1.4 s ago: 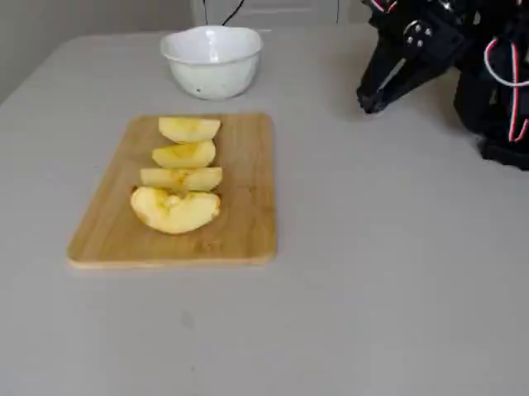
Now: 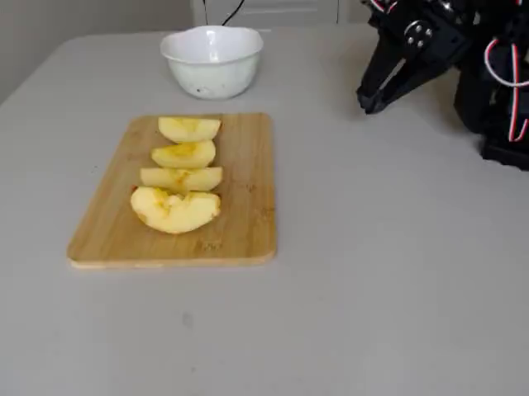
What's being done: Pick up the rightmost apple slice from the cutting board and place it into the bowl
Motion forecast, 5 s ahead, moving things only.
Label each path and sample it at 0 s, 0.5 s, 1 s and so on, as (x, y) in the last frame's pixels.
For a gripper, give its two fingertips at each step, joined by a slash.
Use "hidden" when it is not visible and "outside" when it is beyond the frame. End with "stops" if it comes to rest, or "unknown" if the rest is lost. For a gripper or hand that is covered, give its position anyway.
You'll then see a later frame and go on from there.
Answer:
yellow apple slice: (189, 129) (189, 129) (189, 129) (189, 129) (189, 129) (189, 129) (193, 126) (194, 123) (196, 123) (182, 86) (164, 40)
black robot gripper: (369, 111)/(362, 104) (369, 111)/(362, 104) (355, 96)/(348, 88) (314, 23)/(304, 20) (217, 13)/(215, 5) (173, 116)/(193, 96) (184, 132)/(200, 114) (186, 131)/(199, 116) (189, 128)/(200, 115) (174, 87)/(188, 76) (155, 38)/(172, 28)

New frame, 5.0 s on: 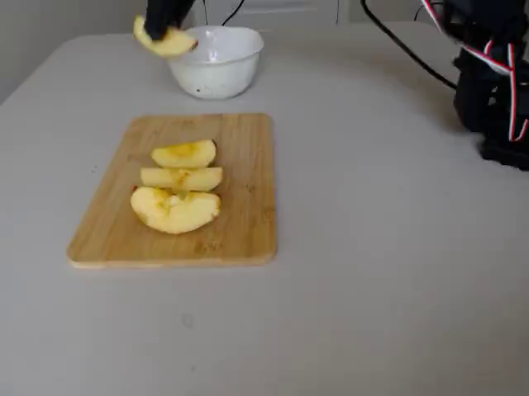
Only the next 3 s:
yellow apple slice: (164, 40) (200, 3) (212, 44) hidden hidden hidden hidden
black robot gripper: (155, 38)/(172, 28) outside (189, 7)/(217, 2) outside outside outside outside

